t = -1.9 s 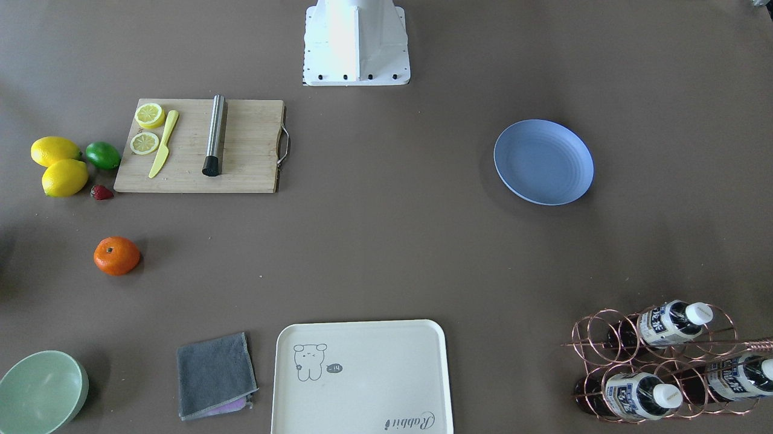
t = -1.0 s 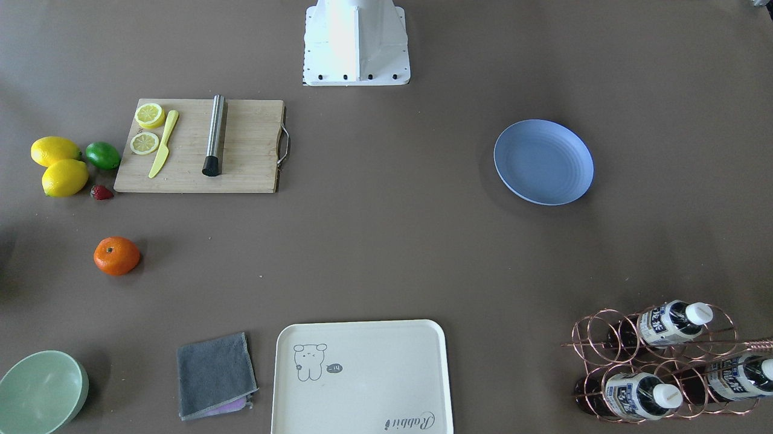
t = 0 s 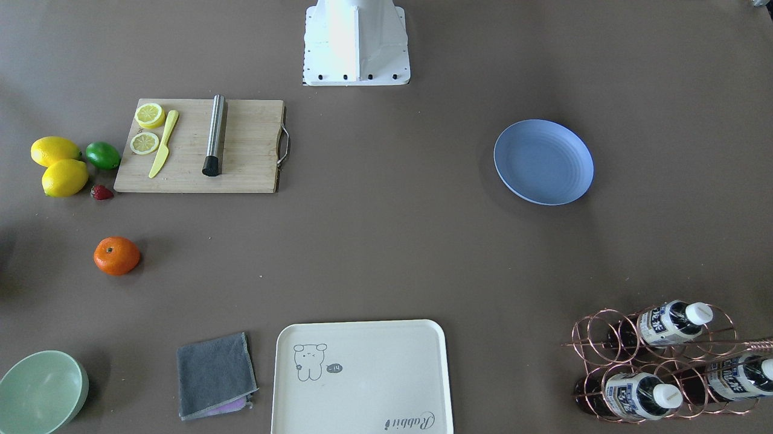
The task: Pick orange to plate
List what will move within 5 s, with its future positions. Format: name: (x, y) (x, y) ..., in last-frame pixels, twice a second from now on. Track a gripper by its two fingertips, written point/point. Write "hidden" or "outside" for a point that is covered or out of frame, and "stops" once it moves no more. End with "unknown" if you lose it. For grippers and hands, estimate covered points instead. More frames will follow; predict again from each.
blue plate: (543, 162) (543, 162) (543, 162) (543, 162) (543, 162) (541, 162) (538, 162) (522, 168) (428, 190) (389, 204) (370, 216)
robot's left gripper: outside outside/(751, 148) (682, 180)/(646, 168) (613, 183)/(580, 175) (594, 181)/(564, 174) (586, 181)/(570, 176) (578, 179)/(577, 179) (561, 180)/(560, 179) (458, 203)/(456, 203) (409, 223)/(408, 223) (429, 221)/(407, 218)

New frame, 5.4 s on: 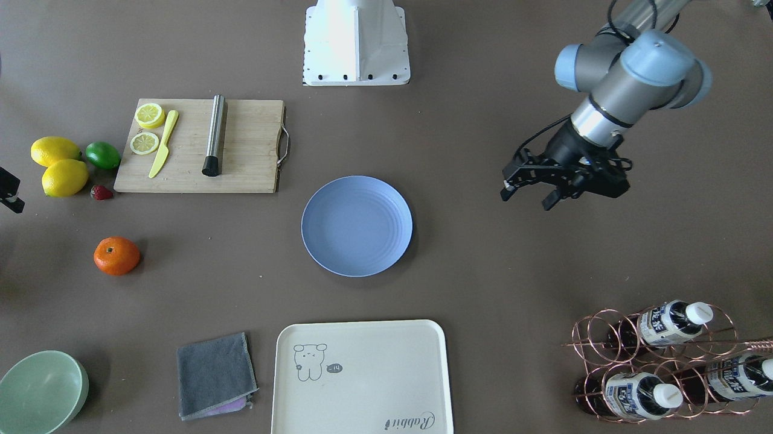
orange: (117, 256) (117, 256) (117, 256) (117, 256) (120, 255) (124, 254) (150, 250) (257, 236) (336, 225) (346, 220) (355, 216)
robot's left gripper: (533, 212)/(495, 203) (748, 196)/(701, 182) outside outside outside outside outside outside outside stops
robot's right gripper: (20, 209)/outside (66, 221)/(11, 227) (87, 232)/(34, 238) (126, 248)/(75, 252) (138, 257)/(91, 261) (145, 256)/(102, 260) (172, 250)/(135, 252) (285, 237)/(251, 232) (360, 231)/(328, 223) (370, 223)/(337, 215) (372, 227)/(331, 220)

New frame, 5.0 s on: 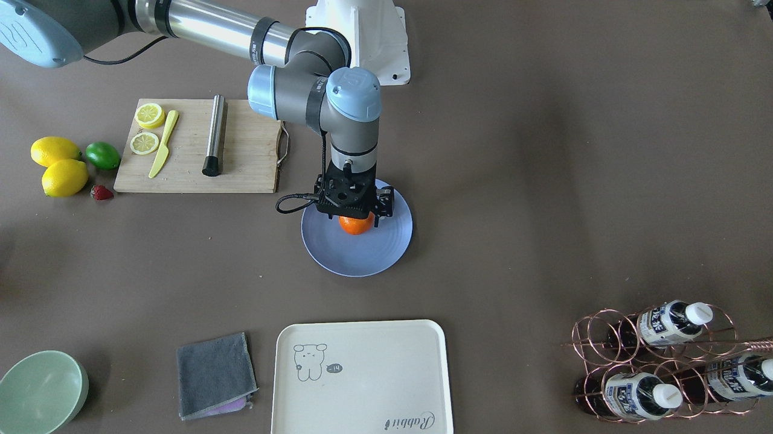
robot's right gripper: (373, 226)/(332, 219) (319, 250)/(270, 245) (174, 254)/(117, 257) outside outside outside outside stops

